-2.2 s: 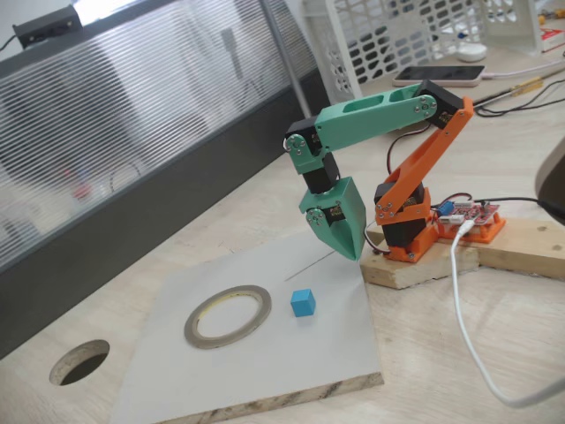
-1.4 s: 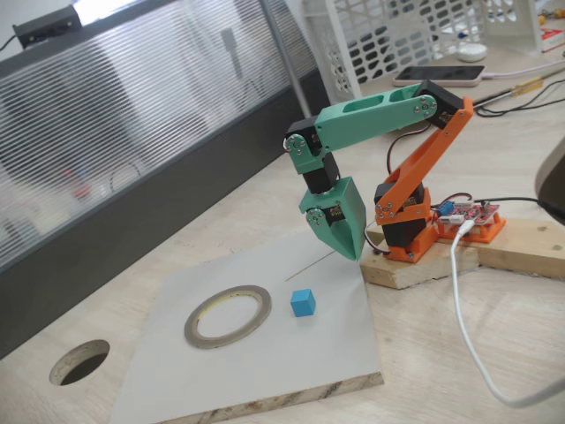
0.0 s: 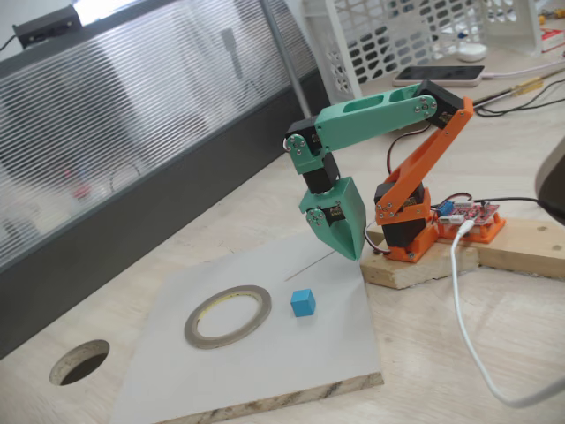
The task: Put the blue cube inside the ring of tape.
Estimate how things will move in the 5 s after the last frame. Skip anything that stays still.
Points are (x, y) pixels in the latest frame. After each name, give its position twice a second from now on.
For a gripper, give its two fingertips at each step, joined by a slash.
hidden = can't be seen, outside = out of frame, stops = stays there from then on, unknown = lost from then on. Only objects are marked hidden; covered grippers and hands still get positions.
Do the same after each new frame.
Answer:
green gripper: (356, 261)/(358, 259) (356, 261)/(358, 259) (333, 245)/(336, 244) (316, 235)/(319, 234) (319, 242)/(322, 241) (318, 254)/(321, 253) (305, 262)/(307, 261) (291, 271)/(293, 270) (276, 279)/(290, 273) (260, 285)/(294, 272) (263, 283)/(316, 258)

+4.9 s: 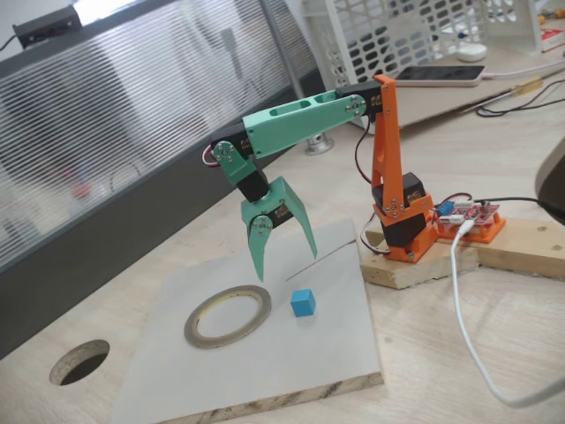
green gripper: (262, 283)/(316, 259) (264, 282)/(318, 257) (265, 282)/(319, 257) (267, 290)/(320, 264) (268, 298)/(320, 271) (269, 307)/(320, 278) (272, 311)/(323, 281) (284, 322)/(332, 286) (277, 332)/(325, 298) (275, 335)/(320, 305) (278, 335)/(316, 309)

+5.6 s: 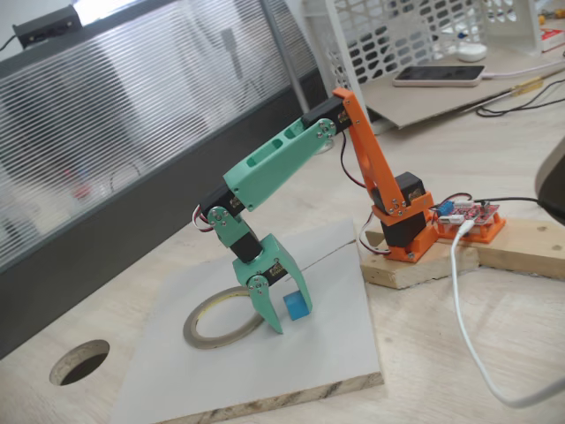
blue cube: (297, 305) (300, 301) (301, 299) (292, 282) (280, 259) (276, 248) (276, 257) (250, 264) (227, 279) (225, 291) (229, 301)
green gripper: (282, 334)/(311, 314) (296, 325)/(316, 309) (301, 322)/(318, 307) (289, 303)/(307, 292) (272, 277)/(293, 271) (266, 266)/(287, 262) (267, 276)/(287, 270) (240, 282)/(260, 278) (218, 297)/(239, 293) (216, 309)/(237, 305) (221, 319)/(241, 314)

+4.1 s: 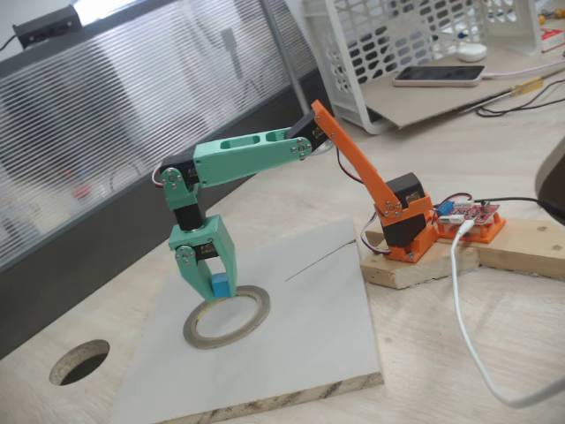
blue cube: (222, 284) (226, 294) (230, 301) (230, 301) (231, 303) (231, 304) (230, 304) (229, 303) (225, 299) (230, 307) (232, 308)
green gripper: (213, 302)/(234, 299) (218, 312)/(238, 307) (222, 320)/(241, 314) (222, 320)/(241, 314) (223, 322)/(242, 316) (223, 323)/(242, 318) (222, 323)/(241, 318) (221, 322)/(241, 316) (217, 317)/(236, 312) (213, 317)/(238, 309) (219, 314)/(244, 306)

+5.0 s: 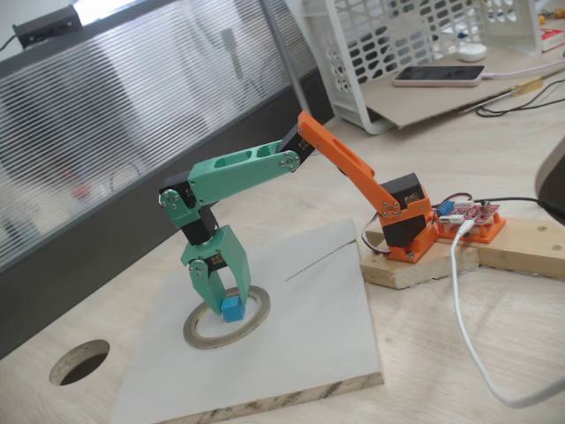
green gripper: (219, 314)/(244, 306) (208, 293)/(236, 284) (209, 255)/(239, 248) (220, 227)/(251, 221) (268, 245)/(296, 233) (294, 253)/(320, 239) (313, 223)/(317, 223) (340, 230)/(343, 229) (356, 233)/(359, 232) stops

